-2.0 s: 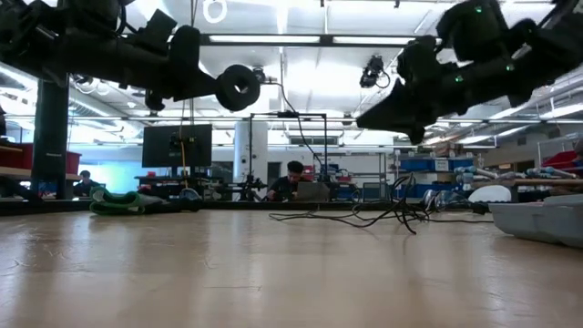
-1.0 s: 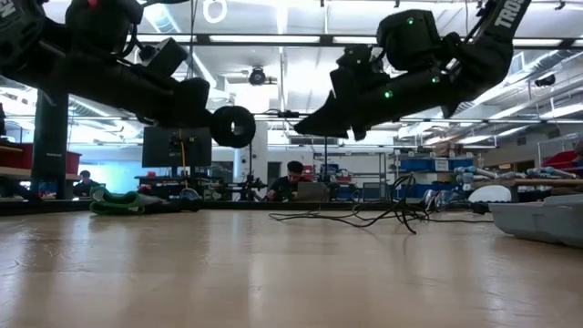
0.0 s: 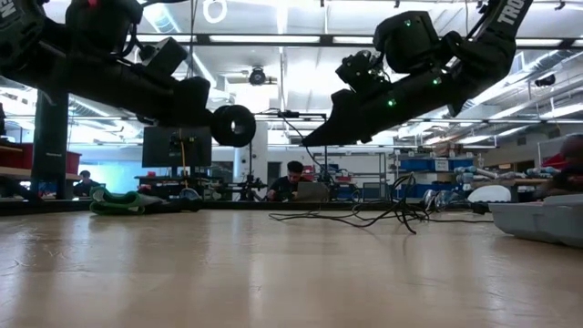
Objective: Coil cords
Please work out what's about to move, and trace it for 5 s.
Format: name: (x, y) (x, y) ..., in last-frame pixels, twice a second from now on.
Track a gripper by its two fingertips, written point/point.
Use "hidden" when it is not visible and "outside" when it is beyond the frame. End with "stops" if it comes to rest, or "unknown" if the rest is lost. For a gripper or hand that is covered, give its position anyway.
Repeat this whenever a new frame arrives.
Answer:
black cord spool: (232, 126) (239, 106) (243, 95) (243, 96) (242, 105) (243, 130) (243, 145) (244, 146) (245, 148) (240, 136) (226, 119)
thin black cord: (351, 201) (347, 201) (341, 201) (335, 200) (332, 201) (332, 202) (332, 201) (331, 199) (328, 196) (337, 204) (337, 203)
robot's left gripper: (219, 121)/(219, 121) (227, 101)/(227, 101) (228, 101)/(228, 101) (228, 94)/(228, 94) (229, 107)/(229, 107) (225, 135)/(225, 135) (228, 145)/(228, 145) (229, 146)/(229, 146) (230, 147)/(230, 147) (225, 132)/(225, 132) (212, 120)/(212, 120)
robot's right gripper: (303, 143)/(305, 143) (305, 160)/(305, 160) (227, 151)/(227, 151) (226, 159)/(226, 159) (208, 130)/(208, 130) (209, 129)/(209, 129) (217, 100)/(217, 100) (233, 97)/(233, 97) (229, 86)/(229, 86) (282, 149)/(282, 149) (313, 169)/(313, 168)

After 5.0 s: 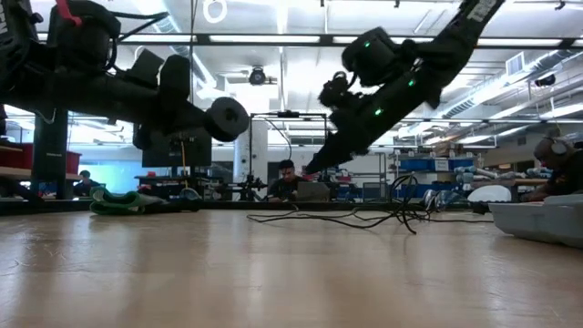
black cord spool: (226, 119) (225, 106) (225, 97) (223, 98) (227, 108) (235, 141) (236, 141) (227, 128) (226, 117) (227, 106) (228, 101)
robot's left gripper: (212, 120)/(212, 120) (211, 102)/(211, 102) (211, 99)/(211, 99) (210, 100)/(210, 100) (212, 99)/(212, 99) (222, 138)/(222, 138) (223, 135)/(223, 135) (215, 125)/(215, 125) (213, 105)/(213, 105) (214, 102)/(214, 102) (214, 101)/(214, 101)
robot's right gripper: (313, 169)/(313, 168) (344, 125)/(345, 126) (283, 143)/(292, 144) (274, 145)/(277, 145) (240, 189)/(240, 189) (207, 166)/(207, 166) (257, 173)/(257, 173) (312, 171)/(312, 171) (317, 126)/(317, 126) (270, 119)/(272, 120) (266, 133)/(271, 135)

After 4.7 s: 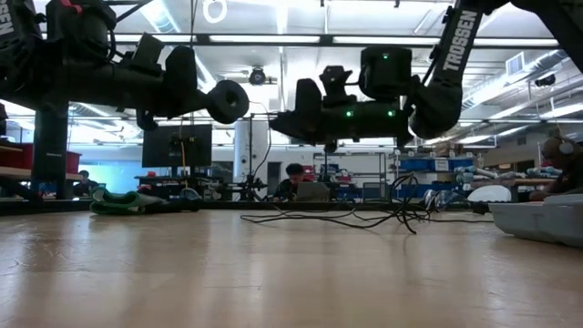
black cord spool: (228, 102) (228, 100) (228, 102) (238, 117) (235, 130) (236, 136) (238, 141) (241, 129) (244, 116) (245, 113) (248, 129)
robot's left gripper: (214, 102)/(214, 102) (214, 100)/(214, 100) (214, 103)/(214, 103) (225, 116)/(225, 116) (222, 130)/(222, 130) (227, 133)/(227, 133) (224, 141)/(224, 141) (226, 130)/(226, 130) (231, 111)/(231, 111) (232, 115)/(232, 115) (234, 130)/(234, 130)
robot's right gripper: (268, 125)/(271, 128) (268, 137)/(269, 137) (231, 154)/(231, 154) (209, 158)/(209, 158) (215, 146)/(215, 146) (211, 133)/(211, 133) (231, 120)/(231, 120) (237, 116)/(237, 116) (236, 137)/(236, 137) (215, 124)/(215, 124) (217, 111)/(217, 111)

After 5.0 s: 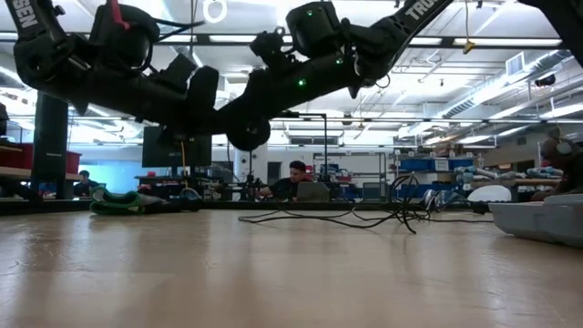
black cord spool: (248, 129) (243, 140) (243, 128) (244, 97) (244, 90) (244, 92) (247, 87) (245, 97) (237, 115) (216, 133) (212, 125)
robot's left gripper: (234, 130)/(234, 130) (230, 139)/(230, 139) (229, 138)/(229, 138) (230, 98)/(230, 98) (230, 94)/(230, 94) (230, 95)/(230, 95) (230, 94)/(230, 94) (235, 97)/(235, 97) (224, 111)/(224, 111) (201, 138)/(201, 138) (198, 125)/(198, 125)
robot's right gripper: (217, 111)/(217, 111) (244, 102)/(244, 102) (299, 120)/(299, 120) (322, 142)/(322, 142) (264, 160)/(268, 159) (266, 157)/(270, 156) (264, 166)/(264, 166) (221, 159)/(221, 159) (223, 175)/(223, 175) (227, 185)/(228, 185) (307, 155)/(307, 155)

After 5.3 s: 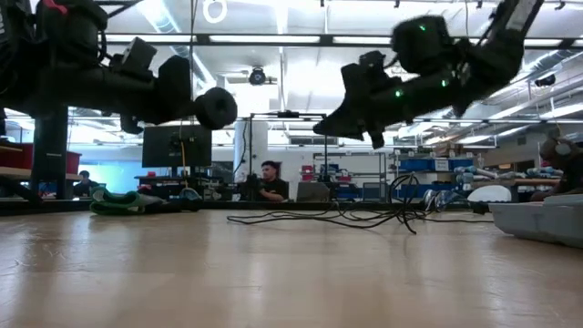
black cord spool: (216, 108) (215, 101) (214, 96) (215, 95) (215, 94) (225, 82) (243, 108) (238, 138) (239, 125) (236, 113) (221, 110)
robot's left gripper: (202, 109)/(202, 109) (201, 100)/(201, 100) (201, 99)/(201, 99) (202, 97)/(202, 97) (202, 97)/(202, 97) (213, 85)/(213, 85) (229, 108)/(229, 108) (225, 134)/(225, 134) (228, 139)/(228, 139) (219, 107)/(219, 107) (209, 108)/(209, 108)
robot's right gripper: (312, 128)/(312, 128) (254, 122)/(256, 124) (241, 128)/(245, 129) (243, 129)/(245, 129) (243, 133)/(246, 134) (242, 137)/(242, 137) (216, 140)/(216, 140) (233, 132)/(233, 132) (266, 137)/(266, 137) (290, 185)/(291, 185) (278, 175)/(279, 175)

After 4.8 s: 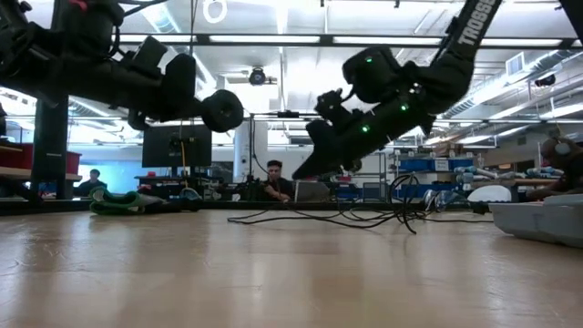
black cord spool: (221, 111) (221, 107) (222, 104) (220, 115) (217, 134) (213, 154) (217, 152) (224, 145) (208, 136) (206, 130) (216, 117)
robot's left gripper: (209, 110)/(209, 110) (209, 107)/(209, 107) (209, 105)/(209, 105) (209, 103)/(209, 103) (207, 106)/(207, 106) (199, 145)/(199, 145) (201, 159)/(201, 159) (210, 142)/(210, 142) (195, 129)/(195, 129) (194, 120)/(194, 120) (206, 106)/(206, 106)
robot's right gripper: (290, 172)/(290, 172) (264, 161)/(269, 160) (265, 170)/(269, 169) (261, 178)/(262, 178) (193, 193)/(193, 193) (195, 166)/(195, 166) (222, 148)/(222, 148) (259, 167)/(259, 167) (260, 193)/(262, 193) (296, 157)/(298, 158) (244, 141)/(245, 144)

